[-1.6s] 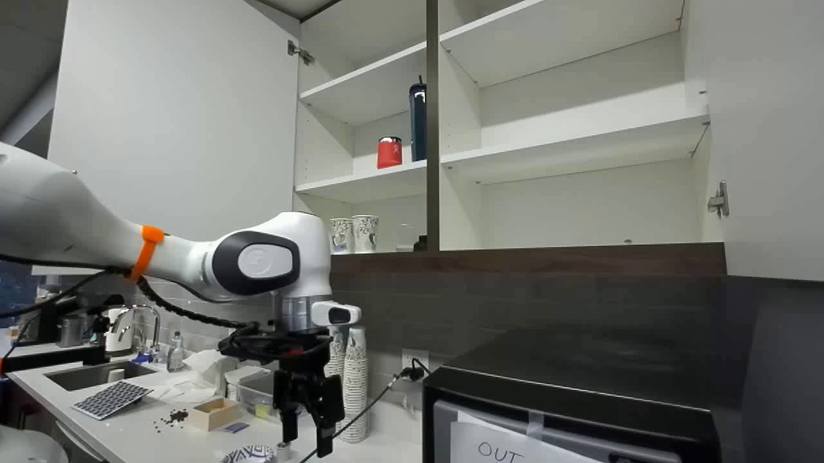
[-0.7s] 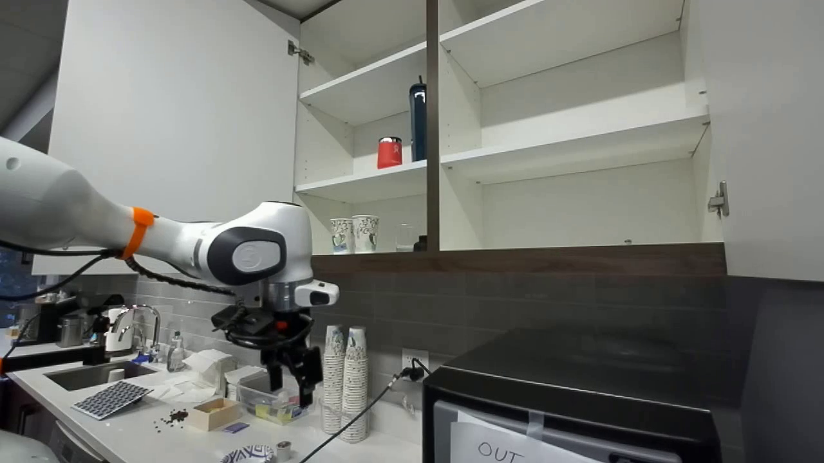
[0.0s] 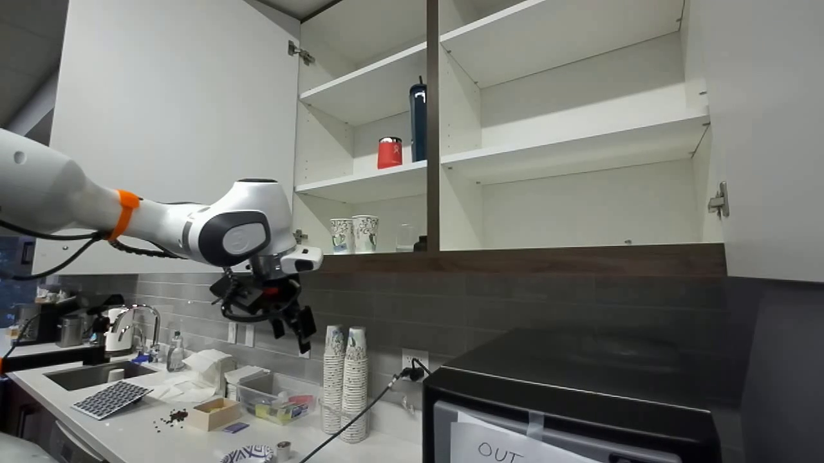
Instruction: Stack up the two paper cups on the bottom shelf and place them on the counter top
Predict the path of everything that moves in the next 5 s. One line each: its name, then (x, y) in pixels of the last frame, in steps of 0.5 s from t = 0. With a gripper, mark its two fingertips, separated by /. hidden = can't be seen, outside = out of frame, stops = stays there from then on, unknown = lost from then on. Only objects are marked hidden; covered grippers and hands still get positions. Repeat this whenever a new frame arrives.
patterned paper cup: (364, 234) (364, 234) (364, 234) (364, 234) (364, 234) (364, 234) (364, 234) (364, 232) (365, 226) (369, 217) (370, 210)
gripper: (307, 351)/(282, 339) (305, 311)/(291, 296) (309, 261)/(304, 243) (314, 259)/(310, 242) (331, 240)/(329, 221) (348, 226)/(343, 209) (363, 225)/(356, 209) (368, 228)/(364, 220) (373, 218)/(373, 218) (377, 213)/(377, 212) (376, 211)/(376, 210)

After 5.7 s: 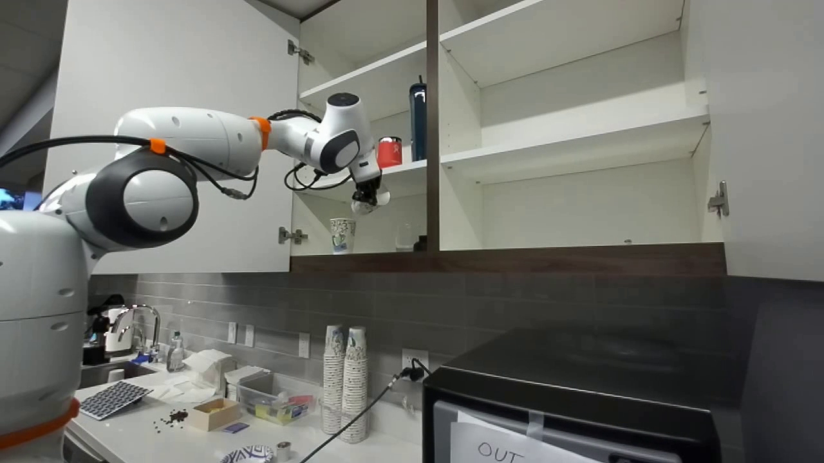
patterned paper cup: (371, 202) (367, 202) (362, 204) (358, 209) (354, 215) (350, 221) (347, 227) (344, 230) stops
gripper: (374, 206)/(374, 205) (370, 207)/(371, 207) (364, 210)/(365, 209) (363, 212)/(363, 211) (362, 211)/(362, 210) (361, 207)/(361, 207) (356, 214)/(354, 207) (349, 226)/(345, 212) stops

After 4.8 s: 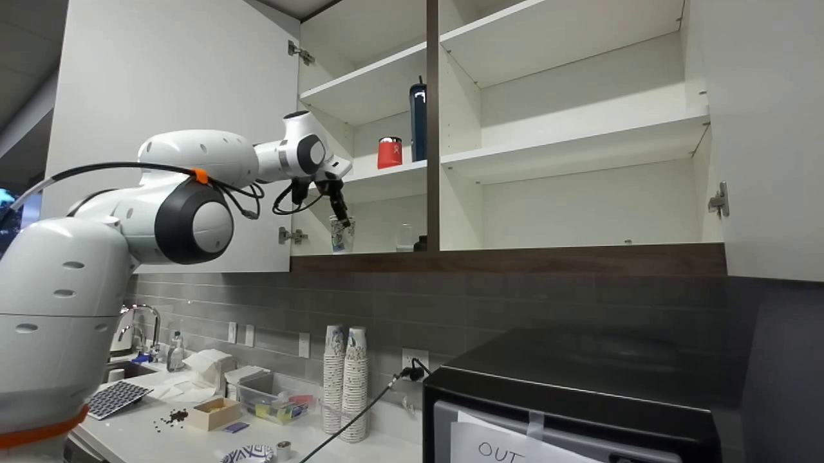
patterned paper cup: (341, 233) (341, 233) (340, 230) (338, 226) (336, 228) (330, 255) (322, 294) (319, 314) (315, 342) (312, 380) (311, 414)
patterned paper cup: (341, 235) (341, 235) (340, 234) (338, 230) (336, 233) (330, 260) (322, 299) (319, 319) (315, 347) (312, 385) (311, 419)
gripper: (349, 226)/(346, 212) (343, 233)/(341, 221) (341, 231)/(340, 227) (344, 224)/(344, 223) (348, 225)/(347, 224) (345, 249)/(344, 248) (338, 294)/(336, 294) (332, 320)/(331, 320) (334, 341)/(333, 341) (325, 387)/(324, 387) (326, 409)/(325, 408)

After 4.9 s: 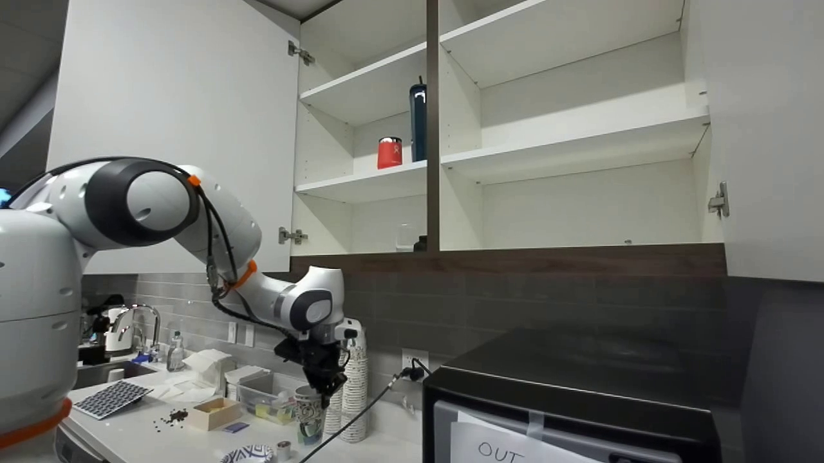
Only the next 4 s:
patterned paper cup: (309, 413) (325, 421) (349, 427) (361, 439) (374, 451) (384, 460) stops
patterned paper cup: (309, 418) (325, 426) (349, 432) (361, 443) (374, 453) (384, 462) stops
gripper: (325, 406)/(324, 406) (338, 414)/(337, 413) (362, 420)/(360, 420) (382, 437)/(381, 437) (391, 456)/(390, 455) outside/(392, 462) (400, 462)/(389, 451) (404, 438)/(390, 422) (394, 413)/(380, 400)

